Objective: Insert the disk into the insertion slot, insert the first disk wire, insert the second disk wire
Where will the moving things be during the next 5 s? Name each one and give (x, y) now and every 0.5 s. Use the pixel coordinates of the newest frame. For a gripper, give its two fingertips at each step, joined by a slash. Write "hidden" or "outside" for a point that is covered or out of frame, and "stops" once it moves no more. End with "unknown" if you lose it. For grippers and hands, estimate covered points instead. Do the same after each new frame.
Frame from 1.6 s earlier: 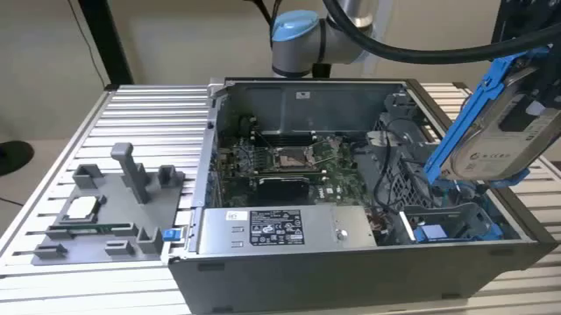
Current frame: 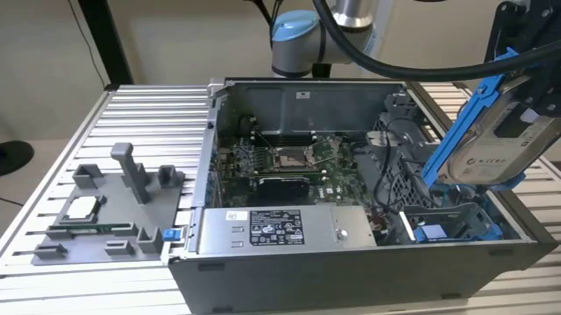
hard disk in blue caddy: (506, 123) (504, 125) (502, 128) (501, 130) (498, 135) (495, 139) (492, 144) (489, 148) (487, 152) (485, 156) (484, 157)
gripper: (494, 127)/(494, 127) (493, 130)/(493, 130) (490, 133)/(490, 133) (488, 136)/(488, 136) (486, 139)/(486, 139) (484, 142)/(484, 142) (481, 145)/(481, 145) (479, 149)/(479, 149) (476, 153)/(476, 153) (474, 156)/(474, 156) (473, 158)/(473, 158)

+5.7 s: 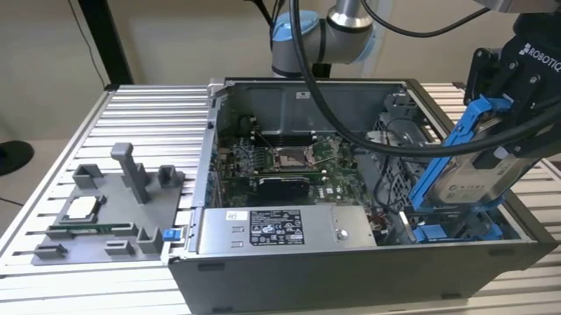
hard disk in blue caddy: (484, 158) (481, 164) (479, 169) (476, 173) (474, 177) (472, 181) (469, 186) (466, 190) (464, 195) (457, 207) (450, 218)
gripper: (473, 159)/(473, 159) (470, 164)/(470, 164) (471, 167)/(471, 167) (468, 171)/(468, 171) (466, 175)/(466, 175) (463, 178)/(463, 178) (461, 182)/(461, 182) (458, 186)/(458, 186) (454, 191)/(454, 191) (451, 196)/(451, 196) (450, 197)/(450, 197)

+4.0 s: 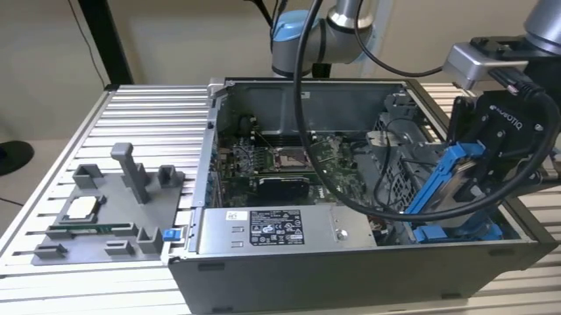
hard disk in blue caddy: (464, 195) (457, 207) (450, 218) (442, 230) (438, 238) stops
gripper: (454, 191)/(454, 191) (451, 196)/(451, 196) (450, 197)/(450, 197) (438, 166)/(475, 220) (438, 165)/(475, 220) (441, 160)/(479, 214) (446, 151)/(486, 205) (443, 149)/(482, 202) stops

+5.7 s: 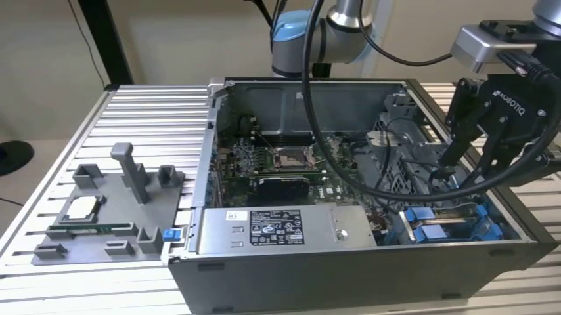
gripper: (442, 146)/(478, 199) (439, 144)/(474, 196) (437, 142)/(469, 194) (436, 137)/(465, 190) (435, 137)/(463, 190) (432, 136)/(458, 190) (431, 136)/(456, 190) (431, 136)/(456, 190) (433, 136)/(459, 190) stops

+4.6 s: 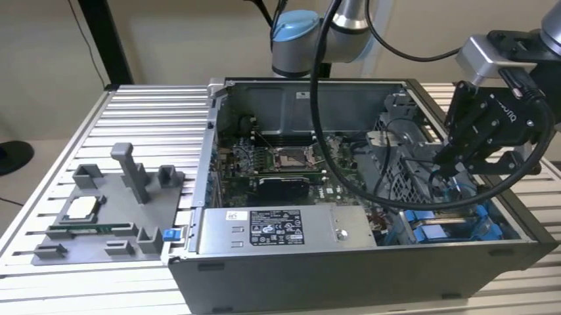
gripper: (435, 136)/(461, 190) (437, 135)/(463, 190) (440, 136)/(466, 190) (442, 149)/(458, 181) (445, 168)/(445, 168) (447, 171)/(447, 171) (448, 175)/(448, 175) (454, 177)/(454, 177) (461, 180)/(461, 180) (468, 184)/(468, 184) (472, 186)/(472, 186)

